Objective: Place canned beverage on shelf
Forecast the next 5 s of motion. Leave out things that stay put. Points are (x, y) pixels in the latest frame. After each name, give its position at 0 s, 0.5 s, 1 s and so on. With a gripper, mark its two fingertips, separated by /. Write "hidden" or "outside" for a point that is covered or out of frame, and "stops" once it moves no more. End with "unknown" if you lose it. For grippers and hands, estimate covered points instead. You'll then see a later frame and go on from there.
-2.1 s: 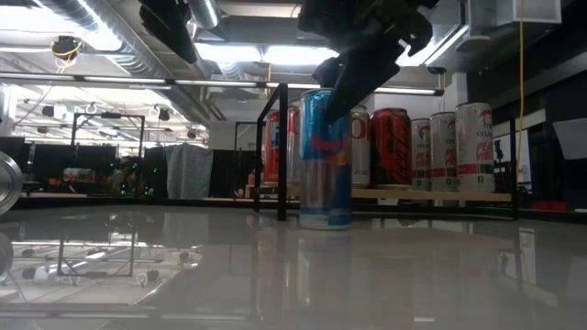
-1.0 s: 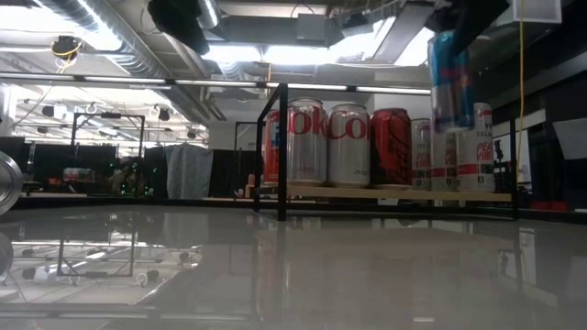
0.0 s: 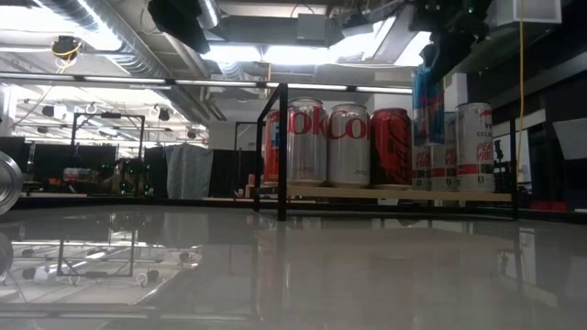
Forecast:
blue and silver Red Bull can: (428, 105) (426, 134) (426, 146) stops
robot's right gripper: (426, 85)/(418, 89) (423, 122)/(415, 124) stops

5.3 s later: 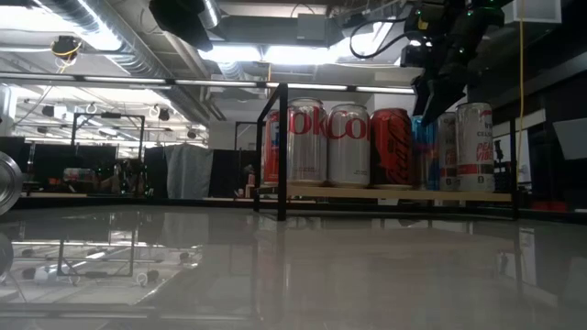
robot's left gripper: (211, 51)/(203, 15) (211, 51)/(203, 15) (212, 51)/(203, 15) (212, 51)/(203, 15) (206, 50)/(198, 7) (83, 46)/outside outside outside outside outside outside
robot's right gripper: (421, 126)/(412, 125) (414, 114)/(407, 113) (419, 113)/(409, 115) (423, 120)/(416, 116) (416, 117)/(411, 113) (417, 88)/(413, 86) (411, 62)/(404, 70) (405, 27)/(391, 42) (403, 15)/(388, 29) stops

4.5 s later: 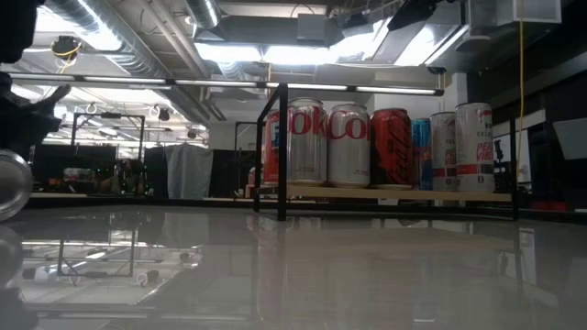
red and black Coca-Cola can: (5, 185) hidden (9, 119) (11, 117) (11, 134) (7, 137) (9, 137) (9, 137) (9, 137) (12, 137) (16, 138)
robot's left gripper: outside outside outside outside outside/(8, 110) outside/(7, 114) outside/(9, 116) outside/(10, 118) outside/(9, 132) outside/(53, 142) outside/(82, 131)

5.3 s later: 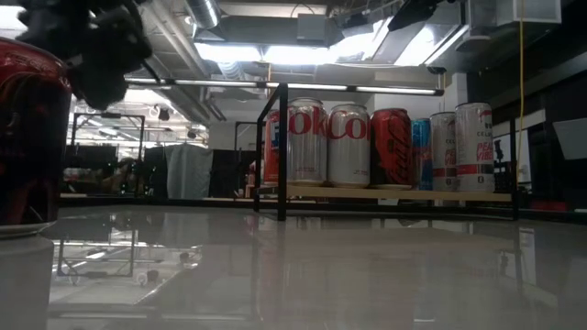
red and black Coca-Cola can: (16, 138) (16, 138) (16, 138) (16, 138) (16, 138) (16, 138) (16, 138) (16, 138) (16, 138) (86, 133) (157, 128)
robot's left gripper: (19, 141)/(98, 112) (95, 102)/(126, 41) (101, 36)/outside (63, 36)/outside (22, 61)/outside (24, 91)/(15, 59) (37, 97)/(28, 71) (36, 97)/(31, 68) outside/(2, 93) (4, 123)/(26, 111) (106, 118)/(100, 101)

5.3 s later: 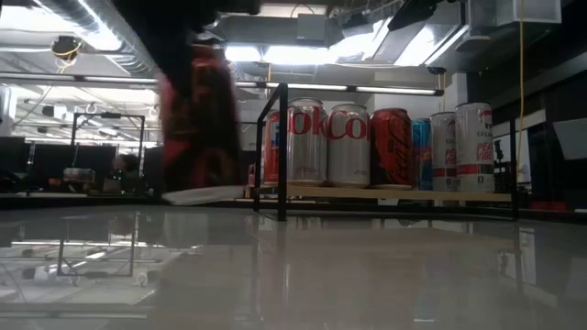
red and black Coca-Cola can: (199, 125) (196, 150) (194, 156) (197, 157) (197, 158) (203, 158) (205, 159) (206, 159) (221, 155) (231, 152) (209, 153)
robot's left gripper: (208, 116)/(188, 96) (221, 133)/(175, 123) (225, 136)/(171, 126) (228, 137)/(179, 126) (207, 143)/(188, 122) (184, 147)/(224, 121) (189, 146)/(239, 116) (184, 145)/(243, 119) (193, 141)/(236, 121) (226, 133)/(225, 98) (165, 143)/(118, 120)

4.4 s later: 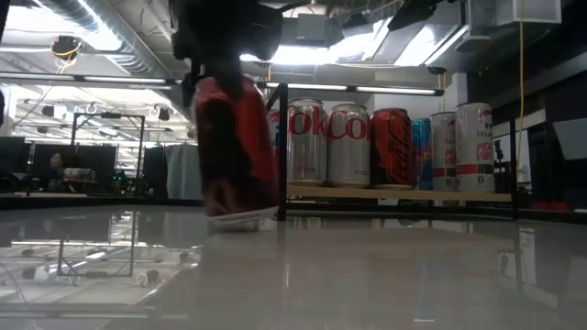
red and black Coca-Cola can: (236, 152) (213, 153) (191, 153) (173, 154) (176, 156) (180, 157) (183, 158) (185, 158) stops
robot's left gripper: (229, 134)/(238, 102) (172, 143)/(129, 120) (178, 135)/(126, 113) (200, 136)/(149, 119) (206, 135)/(153, 119) (213, 134)/(167, 121) (219, 133)/(176, 119) (237, 124)/(201, 107) (235, 87)/(208, 55) (227, 91)/(203, 63) (222, 95)/(211, 68)

